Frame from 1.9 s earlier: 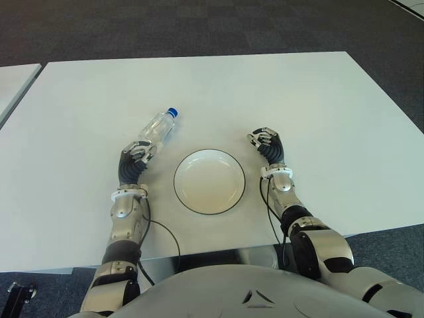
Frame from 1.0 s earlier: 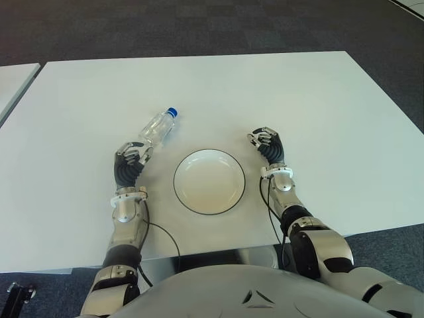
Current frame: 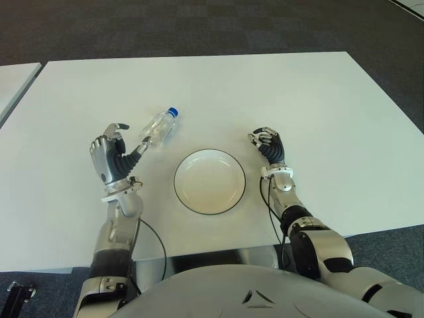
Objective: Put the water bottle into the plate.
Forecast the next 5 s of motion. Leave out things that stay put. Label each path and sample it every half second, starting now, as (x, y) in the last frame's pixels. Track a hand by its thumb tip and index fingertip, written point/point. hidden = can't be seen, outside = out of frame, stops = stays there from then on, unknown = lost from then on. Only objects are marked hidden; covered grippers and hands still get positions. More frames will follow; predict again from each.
left robot hand: (149, 137)/(129, 127) (157, 122)/(133, 106) (165, 113)/(140, 94) (171, 113)/(148, 95) (175, 119)/(155, 103) (179, 125)/(160, 111) (181, 127)/(163, 113) (180, 132)/(163, 114) (179, 137)/(163, 115) (179, 136)/(161, 118) (179, 136)/(160, 118)

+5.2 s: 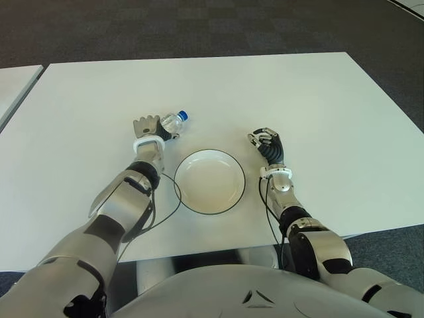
clear water bottle with blue cap: (164, 127) (163, 127) (162, 125) (164, 119) (173, 118) (179, 132) (190, 149) (202, 166) (214, 184) (219, 175) (225, 173)
white plate with dark rim: (209, 182) (209, 182) (209, 182) (209, 182) (209, 182) (209, 182) (209, 182) (209, 182) (209, 182) (214, 178) (218, 172)
left robot hand: (178, 136)/(160, 118) (178, 134)/(158, 118) (178, 133)/(156, 117) (180, 129)/(158, 111) (190, 129)/(164, 109) (196, 148)/(175, 118) (203, 166)/(188, 134) (211, 183)/(202, 150) (219, 201)/(215, 166) (226, 193)/(222, 160) (229, 189)/(227, 157)

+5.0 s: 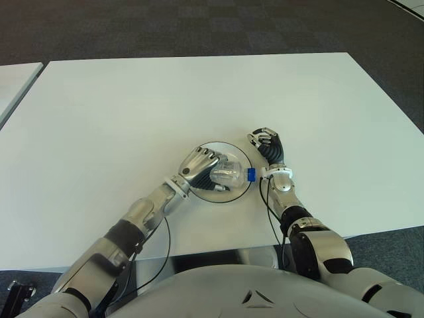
clear water bottle with blue cap: (225, 173) (225, 172) (225, 173) (224, 180) (223, 180) (220, 175) (219, 171) (220, 166) (219, 162) stops
left robot hand: (229, 189)/(227, 157) (230, 187)/(227, 156) (229, 189)/(234, 156) (229, 197)/(239, 157) (226, 196)/(237, 156) (228, 189)/(232, 147) (232, 180)/(227, 136) (233, 172)/(218, 128) (229, 162)/(207, 120) (209, 147)/(179, 114) (178, 128)/(141, 107)

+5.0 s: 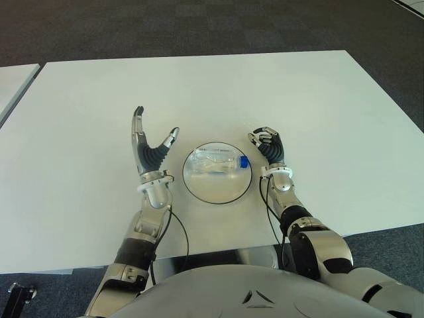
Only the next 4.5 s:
left robot hand: (178, 128)/(141, 107) (158, 129)/(128, 113) (142, 137)/(136, 131) (154, 139)/(147, 135) (159, 141)/(153, 137) (162, 140)/(157, 135) (165, 138)/(161, 135) stops

